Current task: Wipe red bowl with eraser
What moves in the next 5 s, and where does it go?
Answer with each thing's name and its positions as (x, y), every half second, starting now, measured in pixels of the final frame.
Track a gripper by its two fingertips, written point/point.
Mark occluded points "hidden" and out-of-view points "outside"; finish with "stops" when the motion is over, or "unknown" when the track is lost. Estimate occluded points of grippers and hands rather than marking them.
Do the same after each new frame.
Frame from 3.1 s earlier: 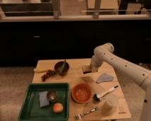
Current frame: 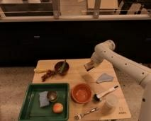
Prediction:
wooden block eraser: (90, 66) (90, 65) (90, 64) (88, 66) (85, 70) (84, 76) (84, 81) (83, 85) (81, 90) (83, 91) (85, 92)
robot's right gripper: (93, 63)/(92, 62) (93, 62)/(92, 61) (93, 61)/(92, 60) (92, 62)/(91, 61) (88, 66)/(86, 64) (87, 71)/(86, 70) (87, 76)/(86, 75) (85, 80)/(84, 79) (84, 85)/(83, 83) (83, 87)/(82, 86) (88, 87)/(87, 86)

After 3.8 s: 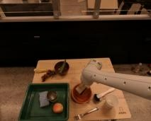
wooden block eraser: (81, 89) (82, 91) (84, 92) (86, 91) (84, 88) (80, 90) (81, 94) (85, 94) (82, 93) (80, 91) (82, 93)
robot's right gripper: (84, 83)/(83, 82) (84, 86)/(82, 85) (85, 87)/(84, 86) (90, 86)/(89, 85) (87, 83)/(86, 82) (81, 84)/(80, 83) (83, 88)/(82, 87) (89, 89)/(88, 88) (88, 86)/(87, 85) (81, 86)/(80, 85) (79, 87)/(77, 87)

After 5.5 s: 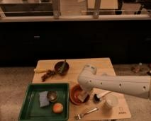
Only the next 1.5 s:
wooden block eraser: (84, 96) (83, 94) (82, 92) (81, 91)
red bowl: (80, 95) (81, 96) (82, 98) (82, 99)
robot's right gripper: (86, 90)/(84, 89) (90, 89)/(89, 88) (86, 85)/(84, 84) (82, 86)/(81, 85)

